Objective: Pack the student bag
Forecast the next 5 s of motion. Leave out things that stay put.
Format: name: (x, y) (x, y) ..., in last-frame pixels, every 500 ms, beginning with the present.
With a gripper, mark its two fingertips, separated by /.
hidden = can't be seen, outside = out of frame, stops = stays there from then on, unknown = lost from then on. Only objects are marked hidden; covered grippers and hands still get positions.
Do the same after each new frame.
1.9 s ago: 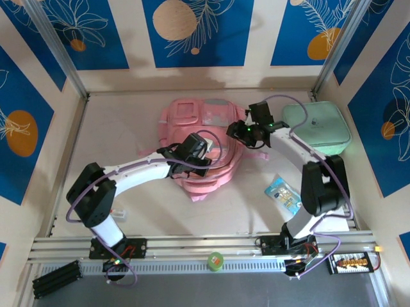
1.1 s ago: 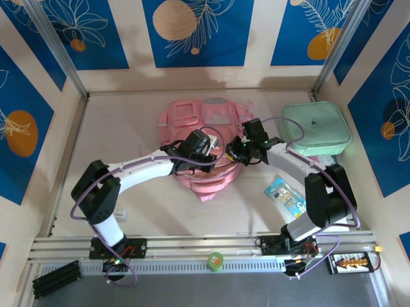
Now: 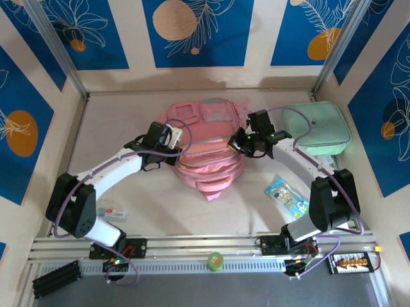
pink backpack: (205, 144) (207, 143) (209, 142) (211, 141) stops
small clear plastic case: (111, 214) (111, 214) (111, 214) (111, 214) (111, 214) (112, 214) (113, 213) (128, 204) (142, 195) (154, 188) (154, 188)
robot's left gripper: (177, 154)/(178, 154) (176, 150)/(176, 150) (178, 142)/(179, 142) (167, 134)/(173, 139) (134, 152)/(151, 150) (110, 204)/(131, 189) (113, 211)/(133, 195) (117, 209)/(137, 195) (149, 190)/(169, 180) (140, 168)/(158, 155) (106, 168)/(122, 151)
robot's right gripper: (231, 144)/(231, 145) (231, 143)/(231, 143) (233, 140)/(233, 140) (236, 140)/(236, 140) (232, 135)/(246, 144) (228, 132)/(246, 141) (227, 133)/(245, 141) (227, 133)/(245, 141) (227, 133)/(245, 141) (199, 148)/(218, 145) (165, 193)/(176, 179)

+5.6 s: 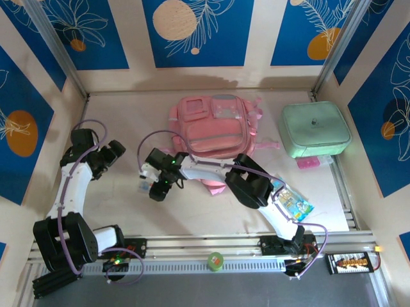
pink backpack: (213, 141) (213, 141) (213, 141) (213, 141) (213, 141) (213, 141) (213, 141) (213, 140) (218, 138) (221, 138) (221, 137)
small clear plastic case: (154, 189) (154, 189) (153, 188) (178, 169) (224, 144) (253, 143) (253, 142) (254, 142) (253, 146) (240, 141) hidden
robot's left gripper: (104, 168)/(120, 152) (100, 169)/(115, 151) (99, 167)/(115, 149) (106, 159)/(123, 144) (160, 141)/(181, 142) (201, 137)/(210, 154) (207, 141)/(209, 151) (210, 140)/(210, 140) (222, 128)/(223, 129) (227, 126)/(227, 126) (228, 123)/(228, 123)
robot's right gripper: (156, 195)/(162, 181) (154, 194)/(158, 183) (154, 191)/(156, 183) (169, 175)/(174, 168) (228, 145)/(236, 144) (249, 144)/(257, 146) (250, 143)/(257, 145) (251, 142)/(258, 145) (250, 147)/(256, 150) (237, 134)/(242, 140) (232, 126)/(238, 135)

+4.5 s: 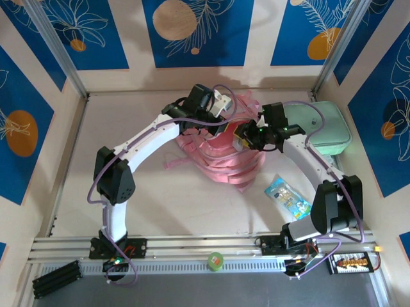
robot's left gripper: (227, 126)/(227, 126) (228, 123)/(228, 123) (228, 124)/(228, 124) (227, 123)/(227, 123) (220, 123)/(232, 129) (191, 136)/(200, 134) (198, 136)/(202, 135) (204, 135)/(204, 134) stops
robot's right gripper: (237, 134)/(242, 140) (232, 126)/(238, 135) (230, 135)/(232, 138) (223, 128)/(224, 129) (252, 141)/(258, 148) (240, 145)/(252, 152) (229, 148)/(241, 154) (213, 152)/(225, 156) (211, 146)/(219, 149) (212, 148)/(218, 151) (221, 152)/(221, 153)

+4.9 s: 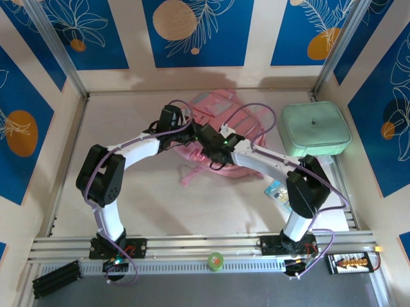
pink backpack: (219, 134) (219, 135) (218, 135) (218, 135) (204, 141) (199, 143) (200, 143) (198, 140) (191, 139) stops
robot's left gripper: (205, 132)/(206, 132) (206, 134)/(206, 134) (205, 134)/(205, 133) (199, 132)/(200, 131) (164, 137)/(169, 131) (169, 140)/(171, 138) (171, 139)/(172, 139) (163, 133)/(168, 129) (152, 137)/(158, 131) (158, 136)/(159, 136) (161, 137)/(162, 136)
robot's right gripper: (217, 150)/(217, 150) (232, 155)/(234, 155) (231, 155)/(233, 155) (230, 151)/(230, 150) (187, 152)/(188, 152) (176, 155)/(177, 155) (207, 153)/(207, 153) (211, 153)/(211, 153) (173, 153)/(173, 153) (174, 157)/(174, 157) (198, 153)/(198, 153)

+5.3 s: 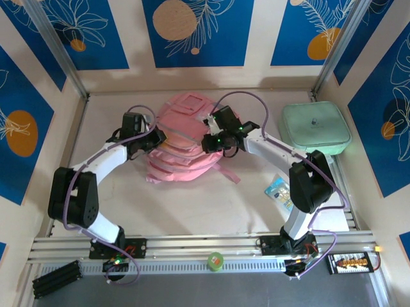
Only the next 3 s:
pink backpack: (190, 137) (194, 129) (198, 125) stops
robot's left gripper: (165, 138)/(165, 138) (173, 128)/(177, 123) (124, 125)/(141, 115) (100, 158)/(122, 149) (112, 153)/(134, 151) (116, 151)/(137, 150) (120, 145)/(142, 146)
robot's right gripper: (205, 146)/(206, 146) (209, 136)/(215, 136) (241, 118)/(265, 120) (272, 146)/(295, 151) (268, 144)/(290, 146) (261, 145)/(282, 145) (263, 142)/(284, 142)

